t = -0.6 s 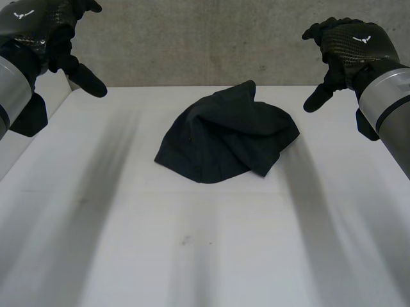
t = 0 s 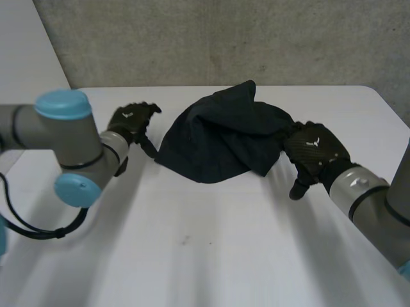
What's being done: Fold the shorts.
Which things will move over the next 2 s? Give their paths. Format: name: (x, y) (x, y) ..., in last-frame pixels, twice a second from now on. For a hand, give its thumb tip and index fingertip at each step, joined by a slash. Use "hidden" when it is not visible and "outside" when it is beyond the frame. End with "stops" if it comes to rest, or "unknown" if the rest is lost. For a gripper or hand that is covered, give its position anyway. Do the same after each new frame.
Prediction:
black shorts: (225, 134) (226, 134) (194, 123) (152, 118) (160, 132)
left gloved robot hand: (156, 156)/(160, 111) (166, 162)/(173, 130) (134, 117)/(135, 95) (143, 82)/(146, 60) (242, 120)/(254, 93)
right gloved robot hand: (293, 196)/(275, 136) (295, 207)/(276, 150) (293, 212)/(272, 156) (294, 212)/(273, 155) (298, 209)/(278, 152)

